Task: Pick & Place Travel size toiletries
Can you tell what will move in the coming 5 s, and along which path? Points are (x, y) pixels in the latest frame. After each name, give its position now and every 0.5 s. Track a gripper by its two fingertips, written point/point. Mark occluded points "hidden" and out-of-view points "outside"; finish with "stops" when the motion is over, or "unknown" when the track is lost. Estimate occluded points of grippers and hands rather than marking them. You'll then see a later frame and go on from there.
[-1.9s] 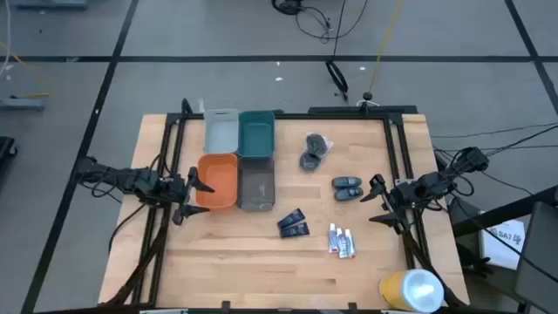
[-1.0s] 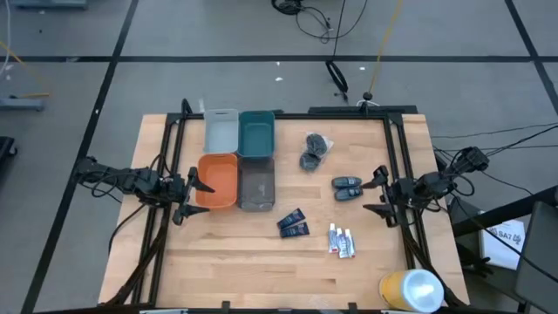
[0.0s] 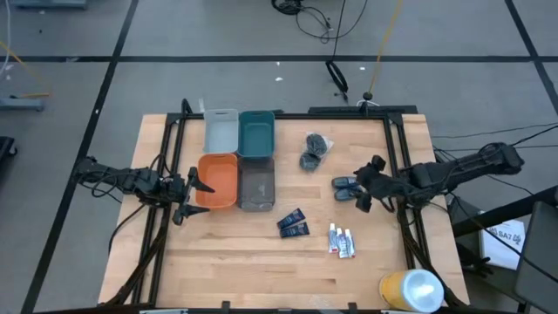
dark grey roll-on bottle: (349, 194) (348, 194) (348, 195) (347, 195) (341, 198) (327, 198) (326, 196) (324, 191) (324, 188) (323, 193) (322, 195)
robot's left gripper: (216, 193)/(211, 210) (216, 193)/(211, 210) (216, 193)/(211, 210) (216, 193)/(211, 210) (216, 193)/(211, 210) (216, 193)/(211, 210) (215, 190)/(210, 207) (214, 162)/(216, 177) (259, 169)/(265, 187) (314, 182)/(315, 201) (334, 190)/(333, 209)
robot's right gripper: (347, 188)/(353, 174) (344, 194)/(347, 180) (346, 202)/(348, 188) (345, 204)/(347, 192) (338, 206)/(339, 196) (322, 205)/(320, 193) (321, 202)/(319, 190) (320, 196)/(319, 184) (318, 194)/(318, 181) (317, 200)/(316, 187) (317, 201)/(316, 187)

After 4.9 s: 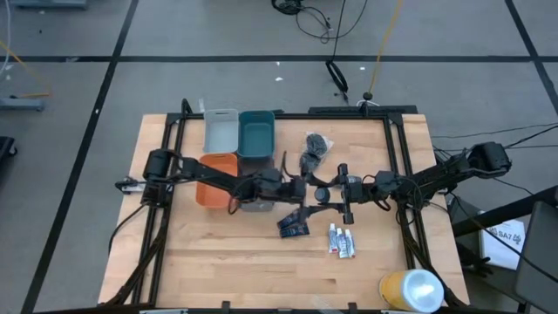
dark grey roll-on bottle: (323, 195) (322, 195) (320, 195) (277, 171) (239, 146) (222, 126) (223, 131) (226, 135) stops
robot's left gripper: (332, 189)/(331, 209) (334, 191)/(332, 210) (331, 191)/(330, 203) (297, 167)/(298, 179) (241, 137)/(248, 144) (221, 117)/(230, 120) (218, 120)/(232, 124) (230, 122)/(245, 132) (230, 136)/(237, 149) (231, 139)/(238, 153) (232, 142)/(238, 155)
robot's right gripper: (317, 201)/(316, 187) (317, 200)/(316, 187) (316, 201)/(316, 185) (320, 194)/(322, 174) (329, 186)/(333, 167) (330, 186)/(333, 167) (329, 186)/(333, 167) (330, 187)/(334, 168) (337, 190)/(341, 174) (343, 187)/(349, 172) (341, 193)/(346, 178)

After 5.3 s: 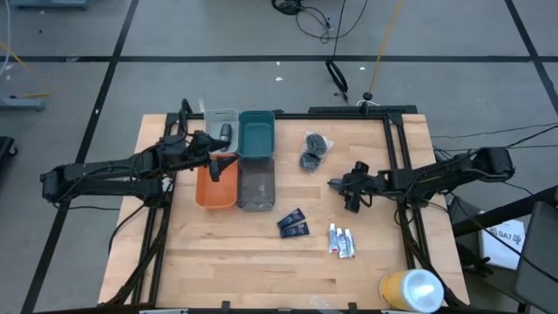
dark grey roll-on bottle: (344, 185) (335, 189) (324, 189) (323, 191) (322, 192) (321, 193) (320, 192) (320, 190) (319, 190) (318, 189) (311, 181)
robot's left gripper: (232, 143)/(238, 156) (234, 147)/(240, 159) (257, 159)/(261, 174) (284, 177)/(284, 195) (311, 183)/(312, 201) (320, 181)/(321, 199) (321, 180)/(322, 197) (322, 179)/(322, 195) (322, 180)/(322, 196) (322, 182)/(322, 194) (320, 179)/(320, 191)
robot's right gripper: (339, 195)/(342, 182) (332, 196)/(333, 185) (321, 196)/(321, 184) (318, 198)/(317, 185) (317, 199)/(316, 187) (317, 199)/(316, 187) (317, 199)/(316, 186) (317, 197)/(316, 185) (314, 198)/(313, 185) (314, 198)/(313, 185) (313, 195)/(314, 177)

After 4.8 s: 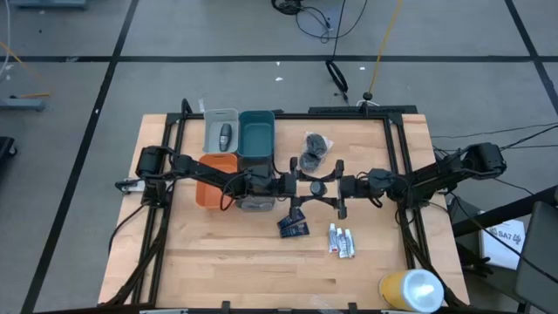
dark grey roll-on bottle: (318, 188) (301, 170) (261, 153) (236, 142) (211, 132) (212, 136) (215, 139) stops
robot's left gripper: (322, 182)/(322, 194) (303, 164)/(306, 175) (263, 146)/(269, 156) (221, 121)/(230, 125) (209, 128)/(218, 129) (207, 131)/(221, 133) (216, 127)/(233, 132) (233, 154)/(234, 176) (229, 172)/(230, 194) (225, 170)/(227, 192) (224, 171)/(226, 192)
robot's right gripper: (313, 197)/(313, 181) (317, 192)/(319, 173) (324, 186)/(328, 167) (324, 186)/(328, 168) (324, 186)/(328, 168) (324, 186)/(328, 167) (324, 185)/(328, 167) (324, 186)/(328, 167) (324, 191)/(326, 173) (331, 222)/(328, 201) (341, 245)/(342, 225)

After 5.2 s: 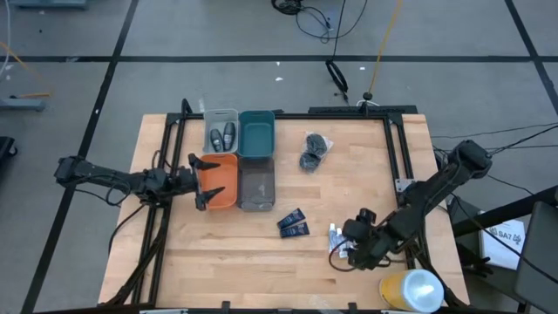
small white toothpaste tube: (350, 243) (350, 243) (350, 243) hidden hidden hidden hidden (359, 210) hidden hidden hidden
robot's right gripper: (344, 249)/(349, 231) (349, 246)/(359, 231) (350, 243)/(360, 229) (360, 220)/(370, 207) (344, 204)/(354, 190) (347, 231)/(354, 218) (363, 222)/(374, 212) (363, 210)/(374, 202) (354, 207)/(362, 196) (365, 210)/(369, 198) (363, 213)/(362, 200)

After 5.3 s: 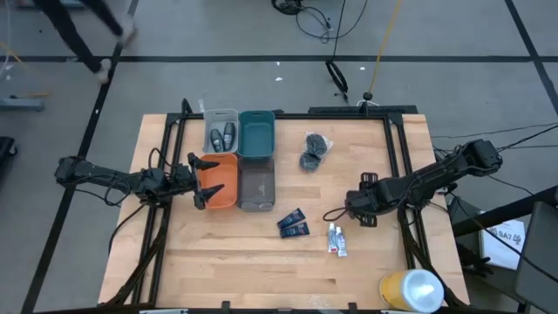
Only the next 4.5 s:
small white toothpaste tube: hidden hidden hidden hidden (324, 208) (317, 206) (310, 205) (306, 207) stops
robot's left gripper: (221, 165)/(225, 185) (221, 165)/(225, 185) (221, 165)/(225, 185) (222, 167)/(225, 187) (225, 191)/(216, 213) (231, 191)/(224, 214) (272, 187)/(272, 210) (303, 189)/(305, 213) (309, 189)/(311, 213) (310, 189)/(311, 212)
robot's right gripper: (362, 205)/(362, 193) (351, 209)/(351, 197) (350, 212)/(348, 201) (348, 210)/(348, 207) (324, 210)/(324, 209) (309, 206)/(309, 205) (304, 207)/(303, 206) stops

